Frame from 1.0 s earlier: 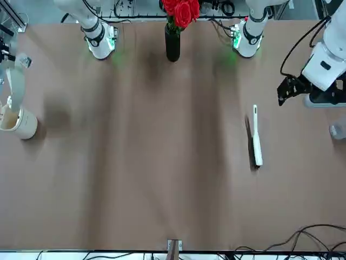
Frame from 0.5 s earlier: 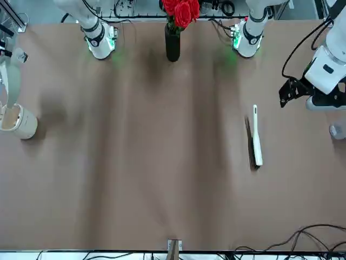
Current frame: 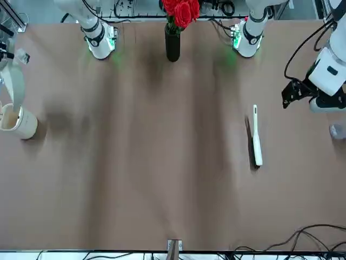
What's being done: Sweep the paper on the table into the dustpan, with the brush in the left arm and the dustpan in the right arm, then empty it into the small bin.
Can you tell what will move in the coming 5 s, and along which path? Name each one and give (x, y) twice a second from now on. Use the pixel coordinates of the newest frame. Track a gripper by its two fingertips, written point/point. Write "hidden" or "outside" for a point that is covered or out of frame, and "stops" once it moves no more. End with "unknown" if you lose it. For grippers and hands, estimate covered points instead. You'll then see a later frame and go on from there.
pale green dustpan: (14, 81) (19, 102) (25, 123) (46, 138) (68, 145) (79, 143) (87, 138) (95, 132) (95, 134) (93, 137) (93, 138)
left gripper: (11, 58)/(13, 54) (20, 73)/(24, 71) (29, 88)/(36, 89) (38, 99)/(45, 98) (46, 114)/(52, 110) (53, 124)/(57, 119) (61, 131)/(63, 126) (69, 138)/(69, 133) (70, 139)/(70, 135) (70, 143)/(69, 138) (69, 147)/(68, 138)
right gripper: (312, 106)/(333, 105) (319, 109)/(338, 108) (326, 113)/(344, 111) outside outside outside outside outside outside outside outside

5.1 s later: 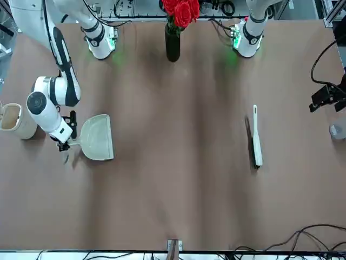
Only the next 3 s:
left gripper: (69, 148)/(68, 138) (66, 151)/(65, 139) (50, 152)/(49, 138) (34, 147)/(39, 133) (18, 138)/(30, 127) (6, 131)/(22, 126) (1, 122)/(15, 124)

